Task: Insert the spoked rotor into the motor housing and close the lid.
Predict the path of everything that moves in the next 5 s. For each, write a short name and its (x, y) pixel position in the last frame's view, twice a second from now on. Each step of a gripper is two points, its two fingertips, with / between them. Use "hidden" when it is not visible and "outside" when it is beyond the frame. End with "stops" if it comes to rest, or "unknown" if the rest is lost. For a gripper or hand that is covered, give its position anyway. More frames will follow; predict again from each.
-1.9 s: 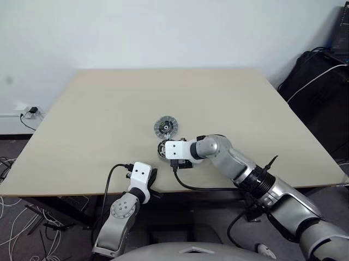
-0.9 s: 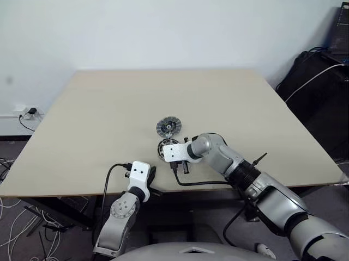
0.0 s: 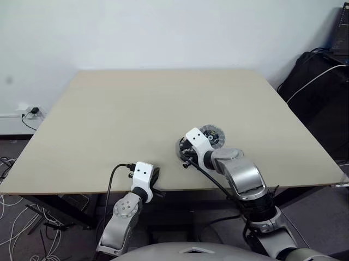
round gray motor housing: (188, 150) (183, 153) (178, 154) (178, 154) (178, 154) (179, 154) stops
round gray hinged lid: (211, 137) (207, 141) (201, 141) (200, 141) hidden hidden hidden (202, 142) (200, 142) (191, 145) (187, 147)
spoked metal rotor: (189, 148) (184, 151) (178, 152) hidden (178, 152) (179, 152) (180, 152) (182, 152) (181, 152) hidden hidden
right gripper: (182, 150)/(191, 141) (176, 153)/(180, 145) (162, 153)/(166, 149) (143, 140)/(149, 138) (162, 131)/(171, 124) (181, 141)/(191, 135) (200, 152)/(210, 146) (214, 159)/(225, 154) (202, 150)/(210, 144) (194, 150)/(200, 145) (189, 153)/(197, 148)

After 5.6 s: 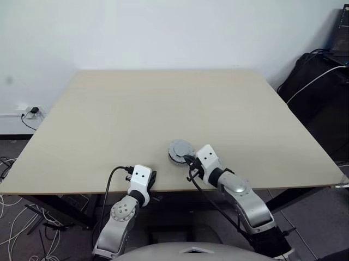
left gripper: (136, 167)/(156, 171) (137, 166)/(158, 170) (136, 167)/(156, 170) (136, 166)/(155, 170) (136, 167)/(155, 170) (136, 167)/(155, 170) (136, 167)/(155, 171) (136, 167)/(155, 170) (136, 166)/(155, 170) (136, 166)/(155, 170) (133, 158)/(151, 160)
right gripper: (184, 156)/(194, 152) (180, 159)/(190, 146) (175, 157)/(189, 144) (170, 152)/(185, 141) (172, 154)/(185, 144) stops

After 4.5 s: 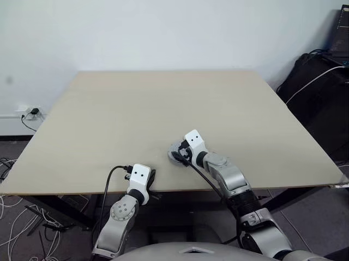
round gray motor housing: (180, 154) (181, 154) (181, 154) (181, 154) (182, 154) (185, 156) (187, 157) (188, 158) (187, 157) stops
round gray hinged lid: (180, 152) (181, 152) (181, 152) (181, 152) (182, 153) (185, 154) (187, 155) (189, 156) (188, 155) stops
left gripper: (136, 166)/(155, 170) (133, 158)/(151, 160) (150, 152)/(162, 155) (168, 146)/(174, 149) (175, 145)/(179, 147) (178, 147)/(182, 149) (177, 148)/(181, 151) (177, 149)/(181, 151) (177, 149)/(181, 151) stops
right gripper: (171, 152)/(183, 144) (171, 153)/(182, 145) (172, 153)/(183, 145) (173, 153)/(183, 145) (174, 154)/(184, 145) (177, 154)/(187, 146) (181, 158)/(195, 147) (185, 163)/(199, 154) (188, 159)/(197, 157) (190, 156)/(194, 160) (188, 154)/(190, 161)

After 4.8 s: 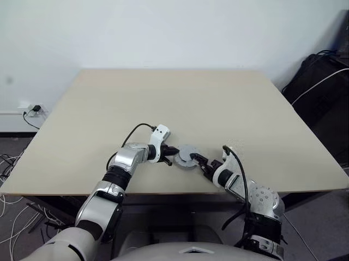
round gray motor housing: (186, 157) (184, 156) (183, 155) (184, 154) (187, 155) (184, 153) (179, 149) (172, 144) (163, 151) (159, 156) (158, 158)
round gray hinged lid: (187, 155) (185, 153) (183, 152) (184, 152) (187, 152) (185, 150) (179, 146) (172, 141) (163, 148) (159, 153) (158, 156)
left gripper: (176, 148)/(179, 151) (173, 148)/(177, 150) (171, 148)/(174, 150) (171, 148)/(174, 151) (173, 132)/(179, 132) (157, 149)/(161, 146) (150, 155)/(153, 149) (149, 153)/(152, 144) (152, 158)/(155, 147) (154, 158)/(157, 148) (156, 157)/(159, 150)
right gripper: (190, 154)/(191, 162) (185, 154)/(187, 161) (182, 154)/(185, 159) (184, 154)/(187, 160) (186, 154)/(188, 160) (185, 152)/(187, 158) (181, 148)/(183, 154) (174, 143)/(176, 150) (166, 150)/(168, 158) (162, 155)/(165, 164) (161, 158)/(166, 168)

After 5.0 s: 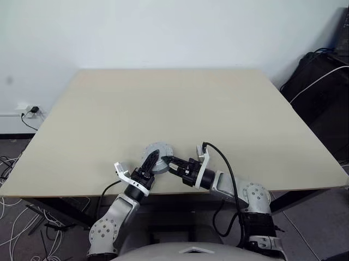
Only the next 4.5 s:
round gray motor housing: (158, 158) (154, 147) (151, 136) (149, 125) (148, 130) (147, 136) (147, 140) stops
round gray hinged lid: (158, 156) (154, 145) (151, 134) (149, 122) (148, 128) (147, 134) (147, 138) stops
left gripper: (156, 157)/(159, 150) (153, 147)/(155, 139) (150, 136)/(151, 129) (149, 126)/(150, 118) (140, 137)/(149, 132) (131, 149)/(148, 146) (119, 160)/(149, 162) (113, 155)/(138, 154) (114, 153)/(137, 153) (117, 152)/(140, 152)
right gripper: (161, 158)/(166, 168) (168, 159)/(176, 164) (174, 160)/(187, 161) (179, 160)/(196, 156) (180, 160)/(197, 156) (181, 161)/(198, 157) (184, 159)/(202, 156) (205, 157)/(227, 156) (211, 155)/(233, 156) (212, 154)/(234, 156)

